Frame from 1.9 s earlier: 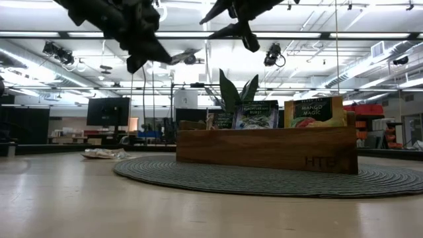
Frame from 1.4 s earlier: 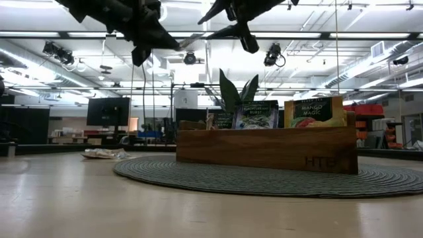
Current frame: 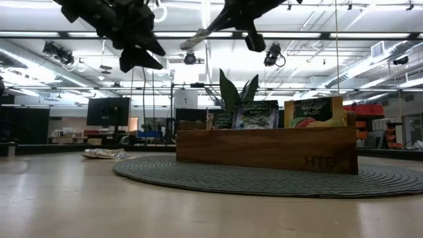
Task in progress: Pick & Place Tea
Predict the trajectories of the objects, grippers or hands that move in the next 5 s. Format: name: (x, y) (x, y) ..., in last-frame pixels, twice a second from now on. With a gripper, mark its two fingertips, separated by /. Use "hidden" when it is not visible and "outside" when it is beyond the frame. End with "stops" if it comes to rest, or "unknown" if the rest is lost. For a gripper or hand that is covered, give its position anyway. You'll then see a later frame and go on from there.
beige tea packet: (196, 39) (211, 50) (215, 95) (220, 117) (221, 128) stops
robot's left gripper: (161, 67)/(164, 54) (156, 73)/(158, 61) (151, 70)/(152, 58) (150, 72)/(151, 60) (150, 72)/(151, 61) (150, 72)/(151, 61) (131, 97)/(134, 88) (105, 128)/(115, 120) (88, 144)/(101, 139) (88, 151)/(100, 147) (94, 153)/(99, 151)
robot's right gripper: (208, 29)/(208, 29) (221, 39)/(221, 39) (221, 78)/(221, 78) (227, 98)/(227, 98) (225, 113)/(225, 113) (221, 109)/(226, 113) (212, 69)/(218, 76) (208, 56)/(214, 64) stops

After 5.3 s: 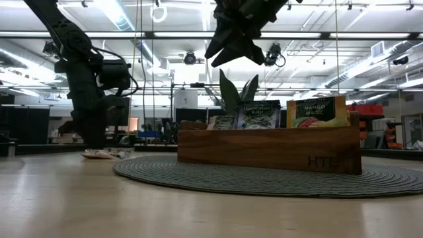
beige tea packet: (112, 151) (142, 104) (171, 58) (177, 44) (183, 31) (187, 30) (205, 37) (215, 72) (222, 109) (218, 120) (216, 125)
robot's left gripper: (100, 151)/(100, 151) (137, 114)/(137, 114) (160, 64)/(160, 64) (171, 38)/(171, 38) (172, 36)/(172, 36) (171, 39)/(173, 33) (161, 52)/(165, 40) (149, 62)/(152, 52) stops
robot's right gripper: (207, 57)/(213, 65) (197, 48)/(203, 57) (190, 25)/(196, 35) (192, 18)/(196, 29) (192, 20)/(192, 21) (193, 22)/(193, 22) (216, 24)/(216, 24) (219, 56)/(219, 56) (227, 91)/(227, 91) (228, 112)/(228, 112) (223, 113)/(223, 113)

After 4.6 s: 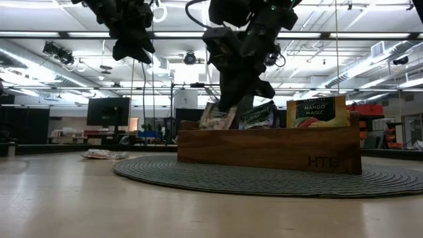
beige tea packet: (217, 122) (215, 126) (214, 128) (215, 130) (216, 133) stops
beige tea packet: (104, 155) (104, 155) (104, 155) (104, 155) (104, 155) (103, 155) (100, 155) (122, 145) (152, 108) (176, 52) (180, 38)
robot's left gripper: (149, 63)/(152, 52) (149, 63)/(152, 52) (149, 63)/(152, 52) (144, 66)/(147, 56) (110, 118)/(114, 111) (92, 149)/(98, 144) (89, 158)/(94, 155) (110, 143)/(111, 142) (141, 105)/(141, 105) (165, 50)/(165, 50) (168, 43)/(168, 42)
robot's right gripper: (223, 110)/(223, 110) (220, 111)/(220, 111) (217, 117)/(217, 117) (221, 110)/(227, 116) (214, 60)/(220, 69) (213, 55)/(220, 63) (213, 54)/(219, 63) (211, 54)/(217, 63) (206, 51)/(213, 60) (194, 34)/(199, 44) (191, 27)/(196, 38)

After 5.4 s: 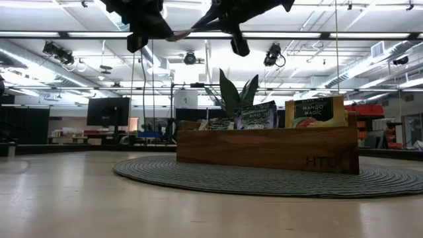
beige tea packet: (180, 35) (206, 39) (208, 59) (208, 87) (208, 116) (207, 123) stops
robot's left gripper: (171, 37)/(172, 35) (157, 53)/(159, 44) (151, 53)/(155, 44) (146, 58)/(150, 49) (146, 58)/(150, 49) (145, 58)/(150, 49) (145, 58)/(150, 49) (152, 25)/(155, 13) (127, 10)/(127, 8) (114, 41)/(114, 40) (116, 37)/(116, 37)
robot's right gripper: (192, 29)/(193, 30) (215, 33)/(215, 34) (217, 42)/(217, 42) (215, 88)/(215, 88) (216, 108)/(216, 108) (213, 118)/(213, 118) (208, 108)/(213, 112) (181, 48)/(187, 57) (191, 25)/(191, 26) (185, 2)/(185, 2) (241, 18)/(241, 18)

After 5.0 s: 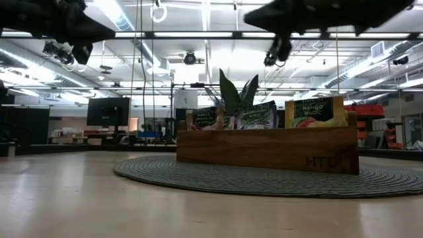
robot's left gripper: (116, 37)/(116, 37) (116, 36)/(115, 36) (111, 47)/(111, 47) (113, 63)/(113, 63) stops
robot's right gripper: (241, 18)/(241, 18) (299, 40)/(299, 40) (324, 56)/(324, 56) (335, 56)/(335, 56) (329, 70)/(329, 70) (330, 78)/(328, 79) stops

